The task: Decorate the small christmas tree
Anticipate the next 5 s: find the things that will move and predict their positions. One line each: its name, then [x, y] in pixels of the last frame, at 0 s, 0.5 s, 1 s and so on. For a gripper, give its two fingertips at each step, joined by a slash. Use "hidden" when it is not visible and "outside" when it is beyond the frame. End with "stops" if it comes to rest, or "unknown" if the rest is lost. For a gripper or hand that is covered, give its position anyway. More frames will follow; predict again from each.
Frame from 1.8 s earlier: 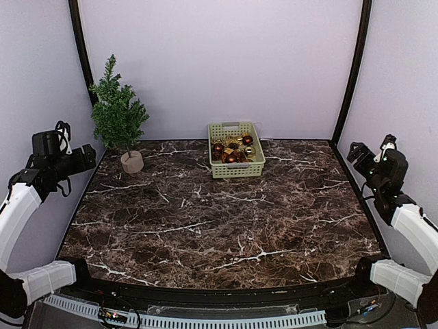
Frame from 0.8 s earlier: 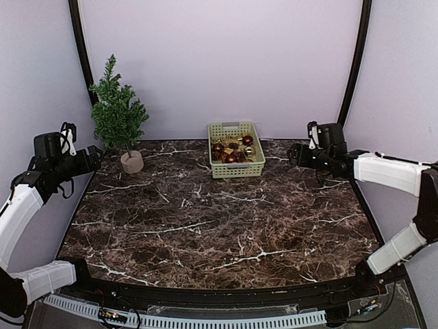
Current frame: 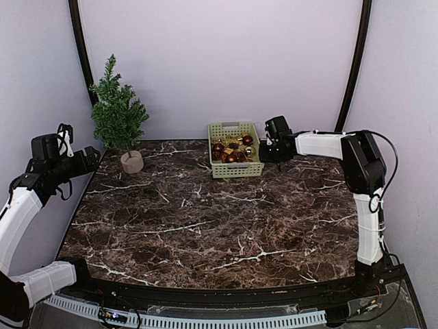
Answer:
pale green ornament basket: [235, 149] [246, 155] [254, 157] [261, 160] [267, 162] stops
wire string lights with white battery box: [257, 138] [261, 143] [265, 145] [268, 147] [270, 146] [268, 130] [265, 115] [274, 93] [289, 72] [299, 75] [301, 77]
robot's left gripper: [77, 161]/[100, 154] [76, 161]/[99, 154] [76, 162]/[100, 155] [76, 162]/[99, 155] [76, 162]/[99, 155] [75, 162]/[98, 155] [74, 162]/[97, 155] [78, 161]/[99, 151] [92, 154]/[106, 144] [99, 143]/[108, 135] [107, 139]/[108, 139]
robot's right gripper: [261, 156]/[268, 157] [274, 162]/[275, 162] [293, 170]/[302, 171] [276, 156]/[295, 157] [264, 161]/[281, 159] [267, 156]/[272, 156] [266, 145]/[267, 145] [276, 89]/[277, 89] [298, 70]/[298, 70] [304, 77]/[304, 77] [307, 78]/[308, 78]

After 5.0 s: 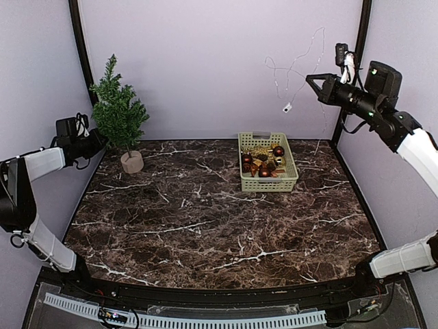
small christmas tree: [120, 118] [137, 121] [157, 126] [178, 131] [199, 136] stops
wire string lights with white battery box: [301, 77] [300, 80] [295, 84] [289, 89] [283, 94] [269, 94] [255, 94] [241, 94] [239, 125] [238, 160] [237, 194]
robot's left gripper: [108, 139]/[108, 139] [137, 146]/[138, 145] [177, 168]/[178, 168] [174, 177]/[183, 173] [163, 150]/[175, 156] [235, 168]/[247, 193] [230, 137]/[254, 157] [238, 133]/[250, 147] [246, 141]/[246, 142] [220, 183]/[220, 183] [210, 221]/[211, 222]
robot's right gripper: [307, 78]/[308, 78] [308, 82]/[308, 82] [308, 84]/[309, 84] [311, 86]/[311, 86] [298, 103]/[298, 103] [272, 100]/[272, 100] [257, 101]/[257, 101] [250, 107]/[250, 106] [251, 109]/[251, 109] [287, 134]/[301, 138] [274, 171]/[285, 167]

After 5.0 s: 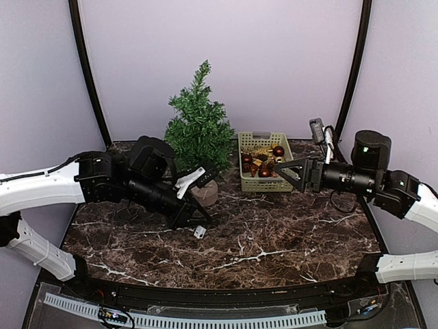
wire string lights with white battery box: [237, 193] [235, 201] [233, 208] [231, 216] [236, 184] [247, 162] [253, 176] [247, 189] [232, 187] [207, 193] [202, 190]
robot's left gripper: [211, 221]/[211, 221] [214, 218]/[215, 219] [216, 217]/[217, 217] [216, 218]/[217, 218] [183, 202]/[184, 202] [146, 177]/[147, 177] [163, 191]/[164, 191] [176, 196]/[176, 196] [181, 198]/[181, 199] [184, 195]/[184, 196] [177, 189]/[178, 189]
robot's right gripper: [275, 168]/[288, 165] [260, 209]/[266, 204] [259, 214]/[266, 211] [248, 213]/[250, 212] [275, 159]/[276, 159] [358, 129]/[359, 129] [363, 158]/[364, 158] [342, 162]/[366, 170] [279, 165]/[288, 161] [205, 209]/[218, 192] [209, 204]/[213, 200]

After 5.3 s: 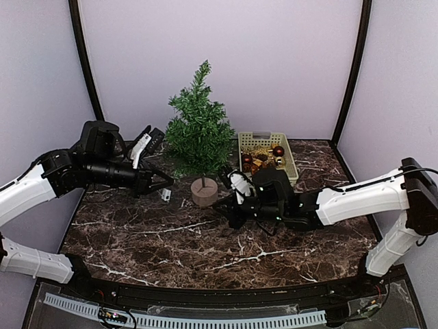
wire string lights with white battery box: [201, 187] [199, 178] [199, 173] [200, 171] [201, 170] stops
robot's left gripper: [172, 181]/[172, 181] [168, 167]/[168, 168] [172, 164]/[173, 165] [167, 162]/[178, 166] [163, 162]/[179, 169] [174, 172]/[180, 175] [177, 171]/[178, 171] [173, 168]/[173, 168] [159, 158]/[173, 161] [178, 169]/[198, 173] [190, 171]/[209, 170]
robot's right gripper: [214, 206]/[214, 205] [212, 181]/[212, 181] [214, 176]/[214, 176] [215, 166]/[216, 166] [221, 164]/[221, 164] [225, 161]/[226, 161] [229, 176]/[230, 176] [227, 179]/[228, 179] [216, 181]/[216, 181] stops

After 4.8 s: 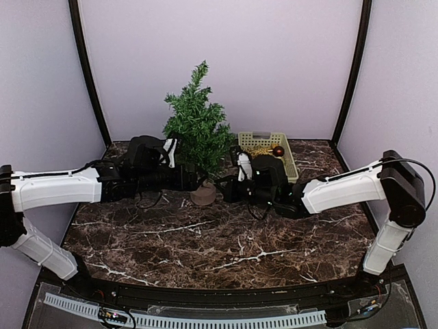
wire string lights with white battery box: [203, 170] [203, 170] [202, 169] [201, 168] [201, 168] [201, 168] [201, 167] stops
robot's left gripper: [186, 173]/[207, 174] [194, 173]/[206, 172] [191, 178]/[192, 178] [175, 174]/[176, 174] [157, 160]/[172, 162] [182, 172]/[195, 173] [187, 175]/[197, 175] [184, 176]/[185, 176] [177, 176]/[178, 176] stops
robot's right gripper: [216, 183]/[216, 183] [216, 182]/[217, 182] [221, 181]/[222, 181] [219, 188]/[219, 188] [219, 186]/[219, 186] [218, 186]/[218, 186] [219, 184]/[219, 183] [219, 171]/[219, 171] [219, 159]/[219, 159] [219, 168]/[219, 168] [218, 178]/[218, 178]

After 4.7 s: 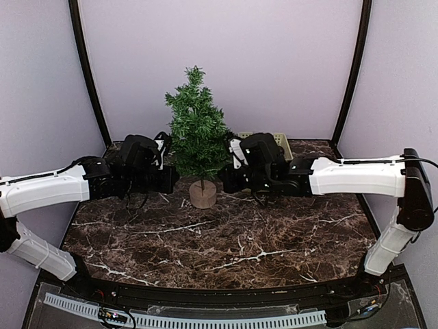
robot's left gripper: [176, 176]/[177, 176] [177, 176]/[178, 176] [173, 173]/[174, 173] [167, 169]/[168, 169] [162, 164]/[163, 164] [145, 154]/[162, 158] [158, 166]/[174, 167] [173, 175]/[183, 174] [177, 176]/[178, 176] stops
robot's right gripper: [219, 175]/[220, 174] [215, 179]/[215, 179] [221, 192]/[235, 187] [253, 186]/[271, 182] [239, 205]/[254, 195] [226, 218]/[236, 207] [231, 209]/[231, 208] [232, 206]/[233, 206] [230, 210]/[230, 210] [217, 205]/[218, 205] [218, 208]/[218, 208]

